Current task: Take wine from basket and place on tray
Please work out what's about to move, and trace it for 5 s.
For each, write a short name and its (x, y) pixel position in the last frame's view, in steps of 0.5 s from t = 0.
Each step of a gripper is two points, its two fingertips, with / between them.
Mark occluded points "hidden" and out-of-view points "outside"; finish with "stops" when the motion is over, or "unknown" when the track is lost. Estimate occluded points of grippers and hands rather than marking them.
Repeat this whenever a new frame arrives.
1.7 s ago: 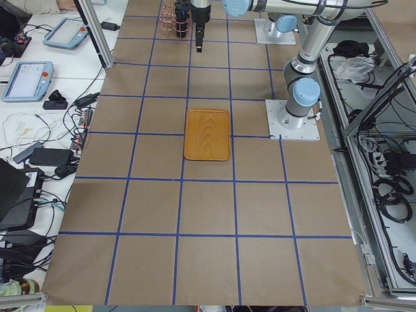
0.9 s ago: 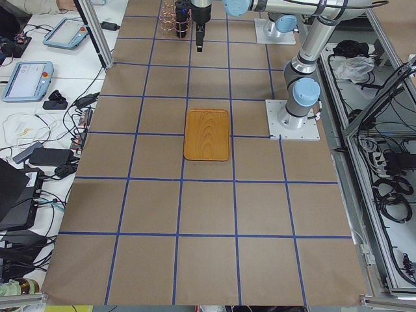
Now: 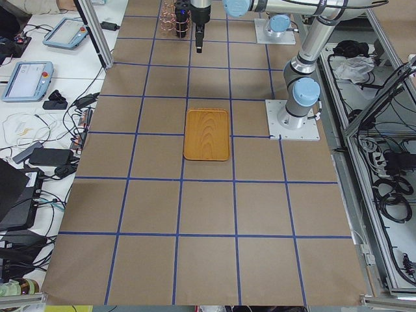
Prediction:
robot's right gripper: outside outside outside outside outside outside outside outside outside (197, 26)/(198, 23) (199, 44)/(200, 40)

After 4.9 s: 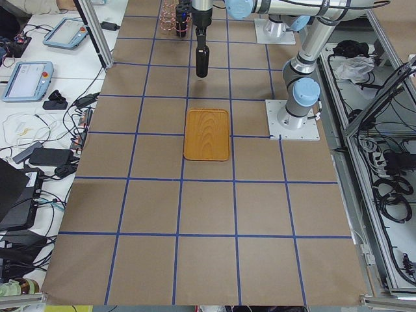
dark wine bottle: (202, 60) (202, 63) (203, 66) (203, 68) (203, 68) (203, 68) (203, 68) (203, 68) (203, 68) (201, 68) (198, 66)
robot's left gripper: (201, 57)/(201, 45) (201, 57)/(201, 45) (201, 57)/(201, 45) (198, 56)/(198, 43) (198, 45)/(200, 32) (202, 45)/(206, 34) (202, 53)/(205, 41) (200, 56)/(204, 46) (203, 57)/(206, 48) (203, 56)/(205, 51) (201, 53)/(202, 49)
robot's right gripper: (199, 41)/(200, 37) (199, 50)/(201, 45) (191, 39)/(194, 30) outside outside stops

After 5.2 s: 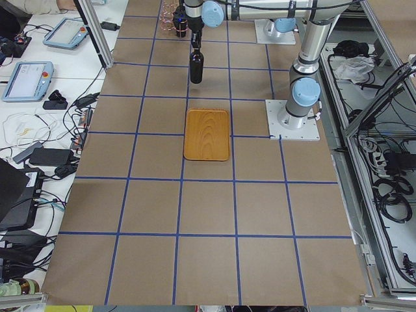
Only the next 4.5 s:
dark wine bottle: (196, 65) (195, 81) (196, 96) (200, 105) (205, 114) (208, 120) stops
robot's left gripper: (198, 53)/(199, 48) (192, 64)/(192, 59) (200, 86)/(200, 81) (206, 103)/(206, 97) (208, 108)/(208, 102) (208, 109)/(208, 101) (203, 102)/(202, 87) (197, 66)/(197, 52) (201, 47)/(202, 35) (202, 46)/(204, 34)

